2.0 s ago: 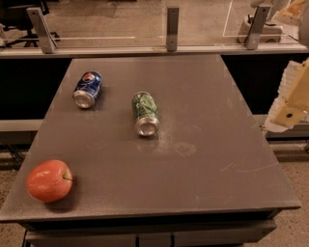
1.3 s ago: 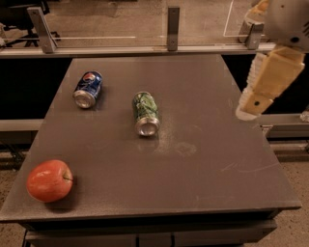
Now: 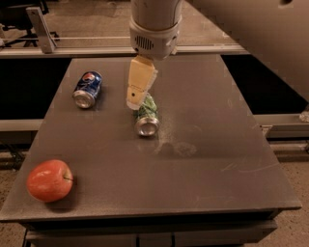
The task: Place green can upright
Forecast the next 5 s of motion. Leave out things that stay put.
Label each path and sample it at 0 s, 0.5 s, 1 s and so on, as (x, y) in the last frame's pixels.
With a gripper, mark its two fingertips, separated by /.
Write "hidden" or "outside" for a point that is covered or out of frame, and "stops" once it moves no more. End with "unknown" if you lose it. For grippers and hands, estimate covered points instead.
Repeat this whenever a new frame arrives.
robot gripper: (132, 107)/(173, 51) (124, 104)/(178, 60) (117, 101)/(177, 66) (110, 98)/(173, 70) (107, 100)/(174, 81) (106, 105)/(175, 95) (108, 109)/(177, 105) (108, 113)/(175, 106) (115, 116)/(169, 110) (124, 116)/(160, 112) (126, 110)/(156, 105)

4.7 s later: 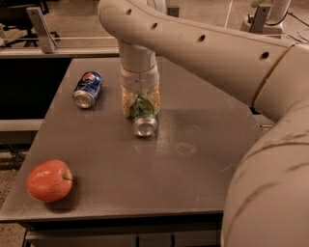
green can: (143, 114) (143, 107) (144, 100) (146, 92) (154, 82) (150, 78) (149, 69) (154, 49) (158, 48) (166, 50) (171, 52)
robot gripper: (127, 116)/(157, 113) (125, 108)/(156, 102) (123, 99)/(155, 90) (125, 88)/(155, 80) (133, 72)/(157, 70) (128, 71)/(151, 67) (126, 66)/(146, 56) (132, 49)/(149, 35) (137, 48)/(153, 33) (146, 52)/(158, 32) (154, 56)/(161, 30)

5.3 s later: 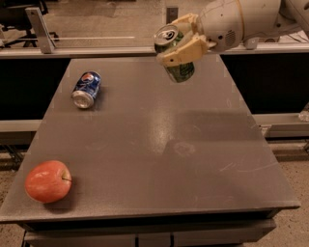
green can: (174, 54) (175, 55) (178, 64) (175, 75) (173, 85) (176, 92) (179, 96) (182, 101) (183, 103) (184, 105) (186, 106)
robot gripper: (158, 60)/(164, 31) (159, 61)/(164, 33) (162, 66)/(168, 41) (161, 75)/(167, 53) (160, 84)/(166, 64) (164, 91)/(170, 70) (167, 95)/(173, 75) (170, 100)/(176, 79) (171, 103)/(176, 81) (175, 110)/(176, 80) (193, 115)/(190, 69)

